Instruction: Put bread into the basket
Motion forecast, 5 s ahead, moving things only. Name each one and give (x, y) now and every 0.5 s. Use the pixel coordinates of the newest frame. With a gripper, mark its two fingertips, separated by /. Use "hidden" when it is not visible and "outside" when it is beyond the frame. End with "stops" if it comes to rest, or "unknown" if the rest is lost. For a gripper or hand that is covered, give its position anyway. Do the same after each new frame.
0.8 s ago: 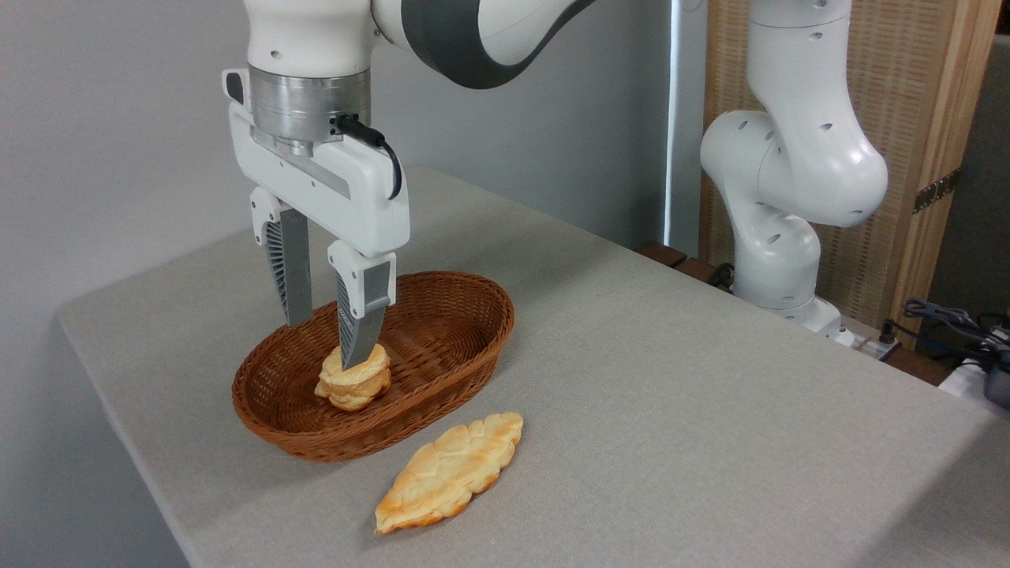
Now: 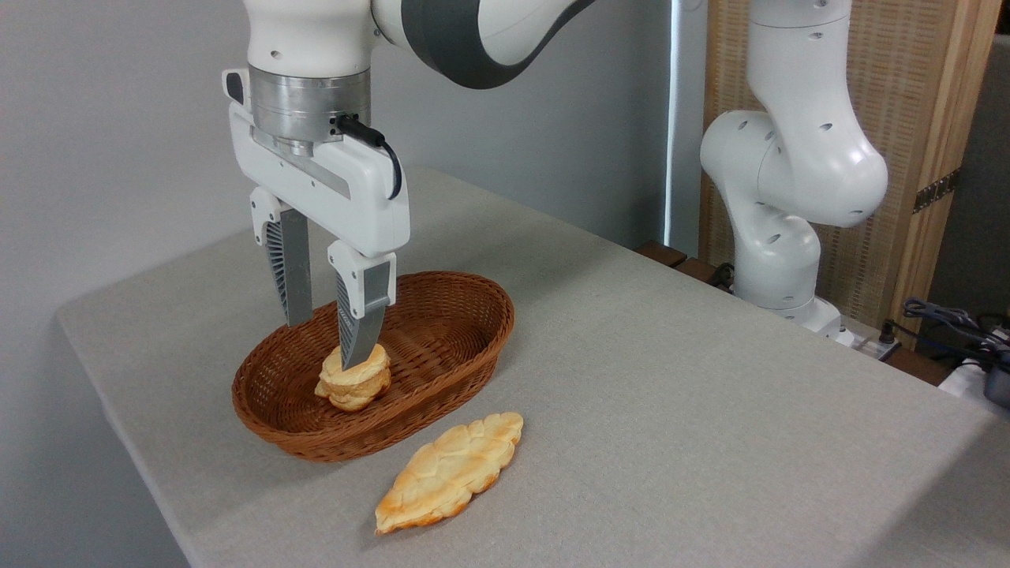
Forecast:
robot gripper: (297, 325)/(350, 368) (297, 326)/(350, 368) (297, 327)/(351, 370) (300, 330)/(355, 374) (313, 362)/(375, 407) (337, 443)/(402, 490) (367, 477)/(428, 528) (382, 488)/(440, 539) (383, 491)/(440, 540) (391, 488)/(440, 538) (391, 488)/(440, 536)

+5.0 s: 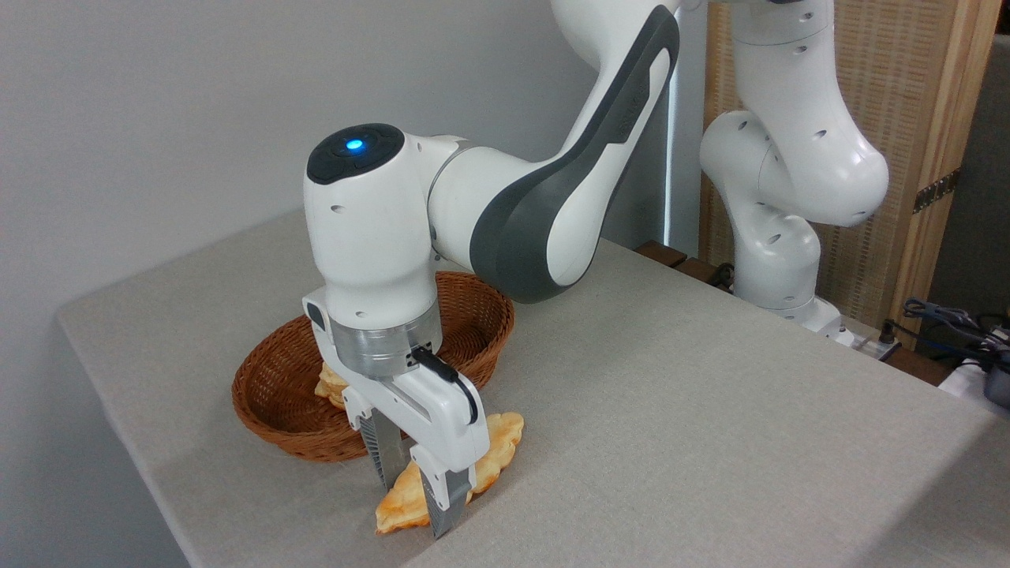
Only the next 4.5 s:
long leaf-shaped bread: (450, 472) (448, 475) (447, 478) (425, 451) (398, 418) (362, 349) (368, 317) (385, 326) stops
robot gripper: (391, 488)/(440, 536) (391, 488)/(432, 531) (391, 488)/(425, 526) (368, 456)/(399, 494) (339, 417)/(369, 454) (310, 350)/(334, 383) (321, 322)/(343, 352) (325, 319)/(356, 356) (313, 320)/(352, 363) (307, 340)/(358, 386)

